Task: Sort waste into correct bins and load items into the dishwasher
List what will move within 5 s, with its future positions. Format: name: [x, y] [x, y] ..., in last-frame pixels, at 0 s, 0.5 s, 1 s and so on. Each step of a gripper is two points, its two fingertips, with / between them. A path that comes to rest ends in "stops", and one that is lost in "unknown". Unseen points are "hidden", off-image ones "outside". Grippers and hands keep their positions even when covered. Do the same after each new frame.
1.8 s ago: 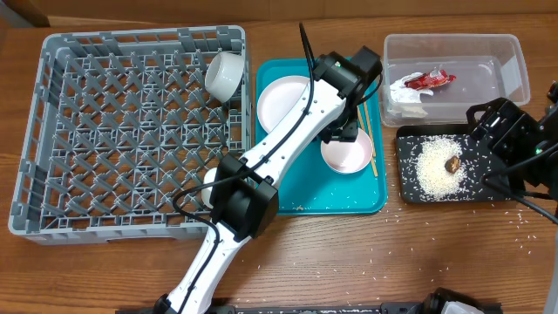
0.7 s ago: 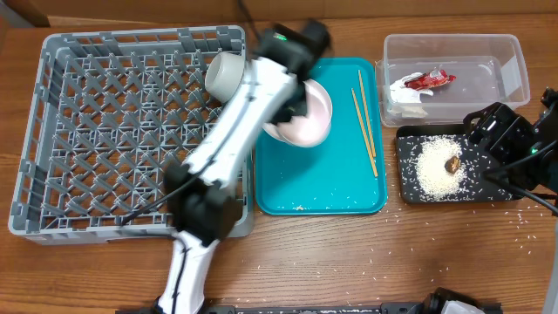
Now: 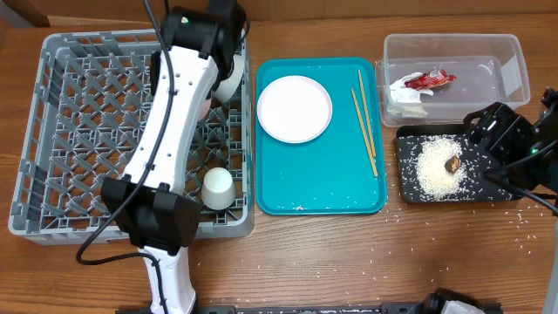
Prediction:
pink bowl: [187, 99] [187, 113] [188, 113] [189, 113] [199, 117] [197, 108] [197, 113] [211, 122] [220, 130] [223, 135] [223, 136]
robot's left gripper: [158, 94]/[158, 94] [173, 113]/[173, 113] [171, 104]/[171, 104] [177, 112]/[177, 112] [192, 115]/[192, 115] [184, 102]/[184, 102] [186, 108]/[186, 108] [198, 119]/[199, 120] [202, 149]/[216, 154] [237, 127]/[274, 137] [288, 119]/[322, 111]

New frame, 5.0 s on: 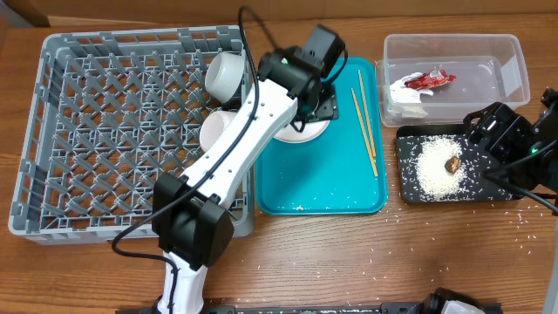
pink plate: [295, 109] [295, 109] [295, 109] [309, 119] [323, 121] [259, 60] [172, 31] [154, 45] [170, 58] [175, 62] [175, 63]
robot's left gripper: [288, 119]/[322, 111] [291, 146]/[307, 133] [289, 145]/[299, 135] [286, 148]/[292, 142] [290, 140]/[290, 140] [245, 51]/[245, 51] [120, 28]/[120, 28] [145, 42]/[145, 42] [154, 51]/[180, 54] [155, 30]/[208, 26] [305, 97]/[346, 100]

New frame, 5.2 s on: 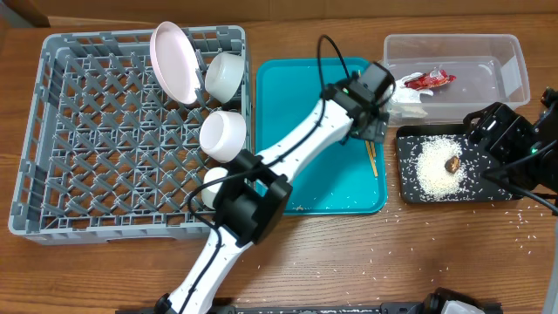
wooden chopstick: [364, 133] [364, 133] [364, 133] [364, 133] [364, 133] [364, 133] [364, 133] [362, 134] [326, 134] [268, 133] [209, 133]
robot's left gripper: [336, 119]/[375, 125] [334, 132]/[368, 128] [336, 128]/[365, 123] [330, 131]/[358, 131] [332, 111]/[361, 112] [340, 105]/[368, 107] [338, 111]/[363, 113] [341, 111]/[366, 113] [338, 134]/[338, 134] [299, 71]/[299, 71] [203, 107]/[203, 107]

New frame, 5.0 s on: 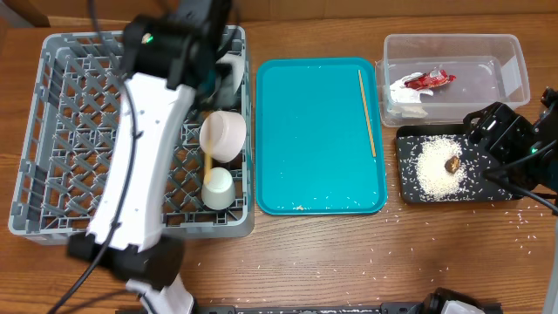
wooden chopstick: [209, 133] [187, 151] hidden hidden hidden [197, 173] stops
robot's left gripper: [203, 107]/[203, 107] [185, 131]/[186, 131] [168, 136]/[199, 135] [249, 81]/[288, 82] [335, 116]/[367, 116] [340, 125]/[369, 126] [342, 123]/[370, 124] [343, 122]/[372, 125] [344, 120]/[374, 125] [348, 123]/[377, 128] [360, 130]/[360, 130]

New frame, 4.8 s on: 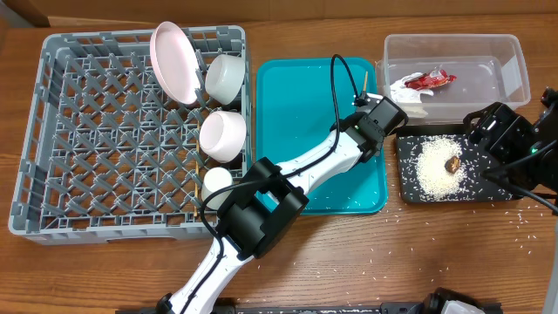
wooden chopstick: [362, 115] [356, 118] hidden hidden [182, 133] hidden hidden [197, 163] stops
robot's left gripper: [359, 129]/[362, 130] [343, 129]/[343, 129] [245, 100]/[245, 100] [174, 152]/[175, 152] [184, 159]/[184, 159] [170, 167]/[197, 167] [163, 132]/[213, 130] [169, 135]/[219, 132] stops
robot's right gripper: [466, 120]/[503, 149] [466, 120]/[503, 149] [466, 119]/[503, 149] [466, 120]/[503, 149] [466, 119]/[503, 149] [466, 119]/[503, 149] [466, 119]/[503, 149] [466, 119]/[503, 149] [446, 134]/[493, 150] [417, 142]/[465, 137] [402, 174]/[446, 167]

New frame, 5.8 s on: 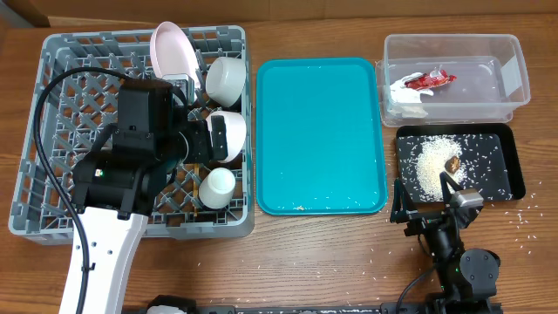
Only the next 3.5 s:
robot's left gripper: [170, 135]/[220, 132] [147, 139]/[200, 134] [158, 174]/[207, 178] [159, 186]/[206, 186] stops

